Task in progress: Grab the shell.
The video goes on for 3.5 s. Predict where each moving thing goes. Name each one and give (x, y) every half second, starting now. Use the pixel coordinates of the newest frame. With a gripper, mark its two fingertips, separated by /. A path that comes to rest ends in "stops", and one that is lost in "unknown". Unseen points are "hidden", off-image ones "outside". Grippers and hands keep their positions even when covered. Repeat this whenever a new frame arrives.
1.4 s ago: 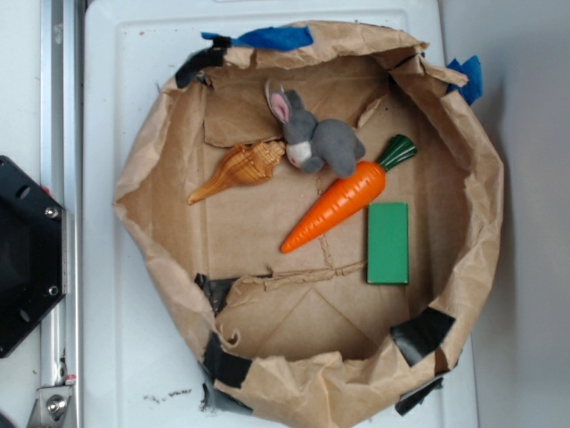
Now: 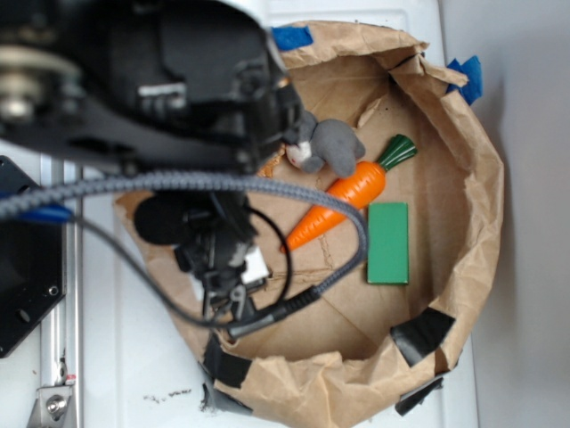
robot's right gripper: (193, 128)/(239, 243) (199, 128)/(245, 242) (274, 137)/(314, 225) (256, 133)/(294, 205) (212, 116)/(248, 187) (221, 121)/(252, 191) (239, 132)/(265, 191) (238, 136)/(261, 189)

